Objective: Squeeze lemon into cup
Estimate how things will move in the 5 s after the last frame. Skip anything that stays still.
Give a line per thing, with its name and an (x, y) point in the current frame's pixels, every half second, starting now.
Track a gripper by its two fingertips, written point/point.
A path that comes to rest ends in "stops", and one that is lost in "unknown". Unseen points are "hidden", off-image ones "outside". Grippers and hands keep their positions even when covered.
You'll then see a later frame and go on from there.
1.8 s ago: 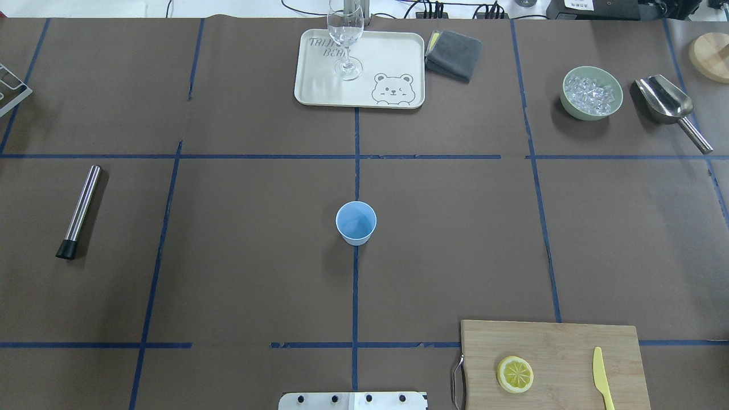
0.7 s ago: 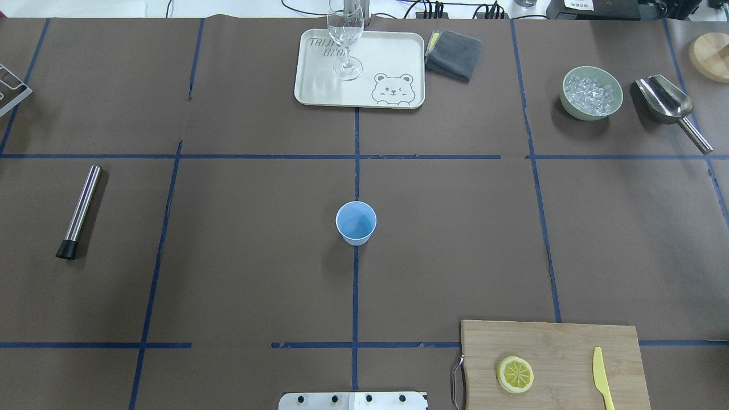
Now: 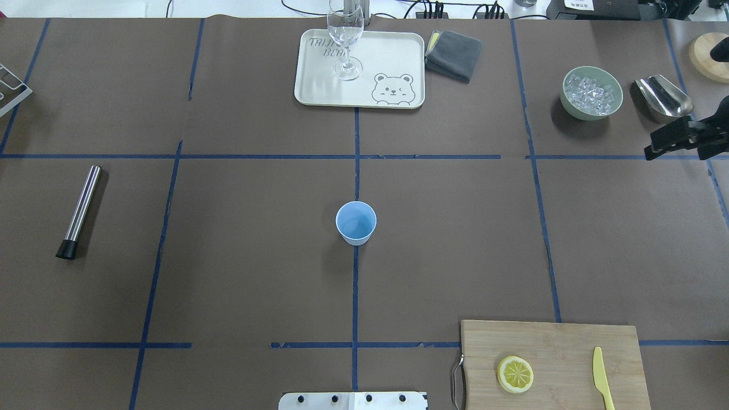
robot's right gripper: (635, 159)/(684, 159) (581, 202)/(629, 208) (527, 281)/(578, 284) (494, 333)/(543, 334) (487, 357)/(535, 357) (484, 359)/(531, 360) (487, 364)/(533, 364) (487, 369)/(532, 368) (493, 368)/(524, 368) (497, 368)/(528, 367) (508, 359)/(536, 360)

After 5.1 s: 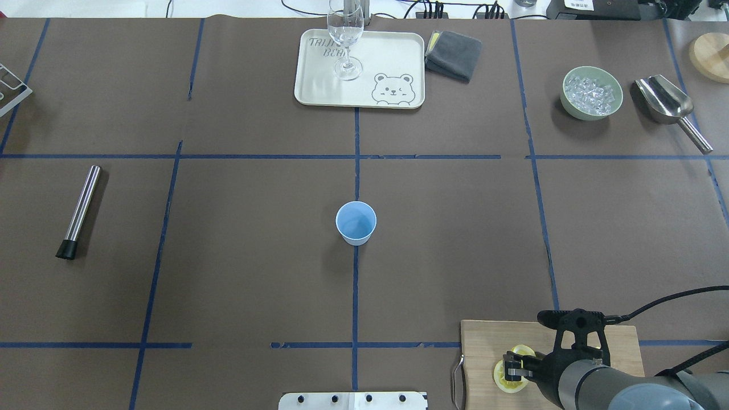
lemon slice: (523, 361) (522, 346) (501, 327) (477, 308) (452, 287) (398, 241) (347, 199) (356, 210) (359, 215) (357, 227) (357, 228)
lemon slice: (513, 371) (513, 356) stops
robot's right gripper: (511, 356)/(534, 357) (515, 337)/(529, 338) (505, 325)/(520, 327) (483, 303)/(498, 306) (416, 248)/(432, 253) (365, 194)/(380, 199) (342, 187)/(357, 192) (350, 197)/(366, 201) (348, 200)/(375, 208) (343, 203)/(376, 213) (361, 203)/(408, 214)

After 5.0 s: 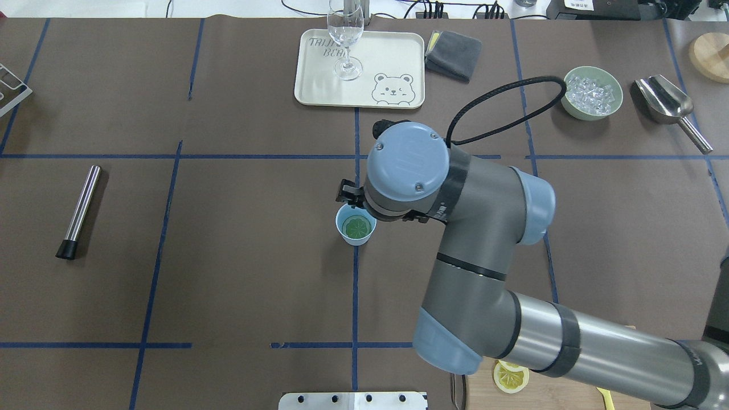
steel muddler with black tip: (80, 213) (80, 213) (80, 213) (80, 213) (80, 213) (80, 213) (80, 213) (79, 212) (78, 187) (79, 150) (101, 120)
robot's left gripper: outside outside/(31, 155) (30, 184)/(69, 191) (55, 190)/(94, 196) (68, 192)/(108, 198) (66, 194)/(106, 200) (68, 196)/(104, 201) (83, 200)/(95, 201) (85, 179)/(97, 182) (78, 121)/(92, 123) (97, 55)/(113, 59)
robot's right gripper: (355, 204)/(402, 215) (428, 176)/(478, 179) (501, 144)/(550, 140) (537, 132)/(585, 128) (539, 131)/(587, 128) (539, 130)/(587, 127) (540, 128)/(588, 125) (542, 127)/(589, 124) (543, 128)/(591, 125) (547, 132)/(595, 130) (549, 137)/(597, 135)

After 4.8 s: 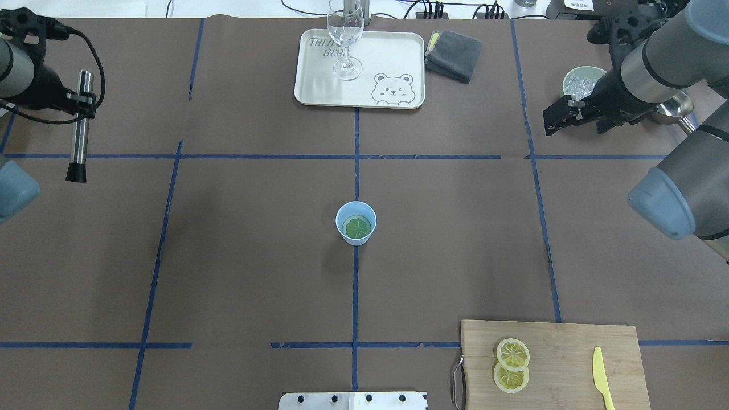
steel muddler with black tip: (81, 128) (133, 107) (186, 87) (237, 76) (282, 105) (308, 134) (335, 162) (346, 173) (353, 183) (356, 193) (359, 195)
robot's left gripper: (86, 75)/(102, 78) (144, 51)/(160, 56) (194, 43)/(211, 49) (231, 54)/(248, 60) (273, 85)/(291, 89) (303, 122)/(320, 124) (325, 142)/(341, 146) (341, 156)/(357, 160) (346, 163)/(361, 167) (351, 176)/(365, 180) (352, 182)/(366, 186)
robot's right gripper: (549, 135)/(596, 133) (551, 139)/(598, 137) (589, 141)/(637, 139) (684, 135)/outside outside outside outside stops

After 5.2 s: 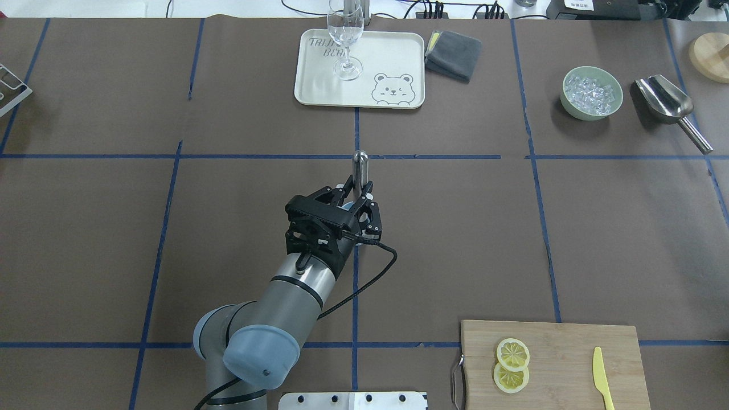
steel muddler with black tip: (361, 194) (371, 171) (346, 138) (279, 158) (233, 182) (193, 200) (137, 204) (107, 207) (103, 209) (101, 212) (83, 214)
robot's left gripper: (356, 178)/(370, 183) (369, 155)/(385, 162) (348, 120)/(362, 129) (283, 136)/(295, 145) (232, 162)/(245, 167) (183, 186)/(197, 189) (135, 192)/(150, 195) (106, 190)/(120, 193) (101, 198)/(116, 200) (101, 200)/(118, 203) (86, 191)/(132, 198)

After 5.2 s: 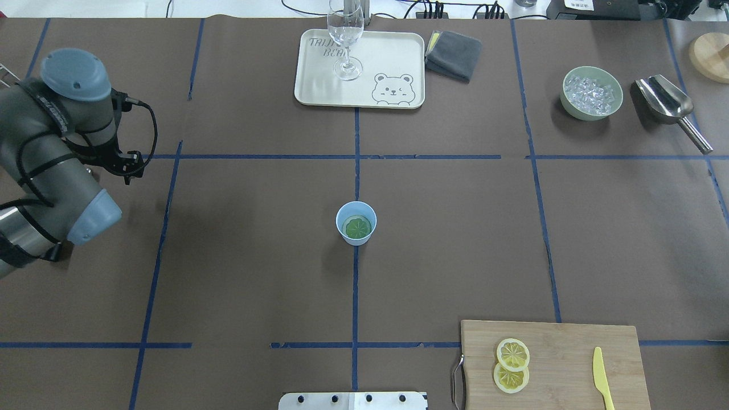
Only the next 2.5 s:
steel muddler with black tip: (71, 214) (56, 213) stops
robot's left gripper: (78, 173)/(127, 181) (26, 113)/(77, 123) outside outside outside outside

